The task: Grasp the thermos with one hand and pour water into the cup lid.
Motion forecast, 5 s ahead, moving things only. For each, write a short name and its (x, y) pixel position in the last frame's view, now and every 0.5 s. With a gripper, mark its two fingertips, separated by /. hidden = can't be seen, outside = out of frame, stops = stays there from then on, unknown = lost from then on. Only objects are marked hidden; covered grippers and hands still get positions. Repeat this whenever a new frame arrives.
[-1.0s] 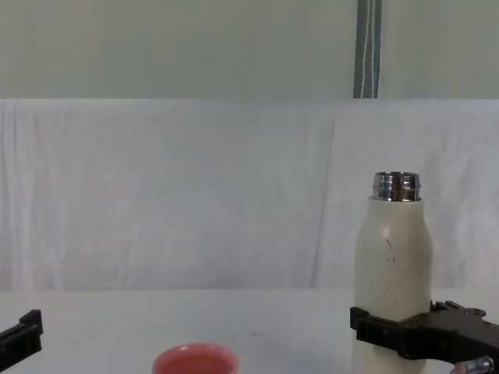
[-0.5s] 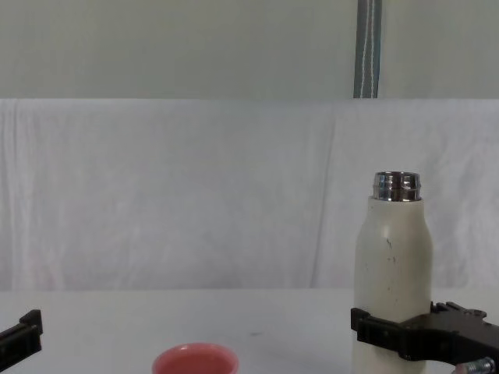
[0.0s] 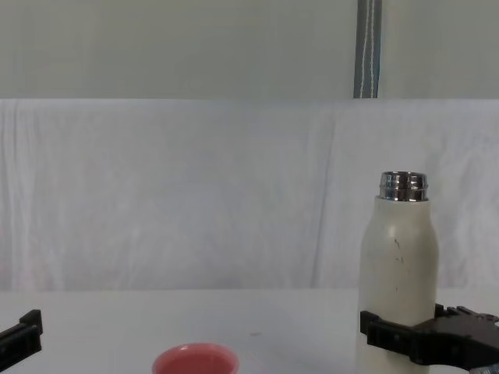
robot's right gripper: (361, 314)/(421, 308) (375, 340)/(436, 332) (405, 353)/(467, 346) (445, 325)/outside (468, 305)/outside (470, 320)/outside (459, 317)/outside (452, 324)/outside stops

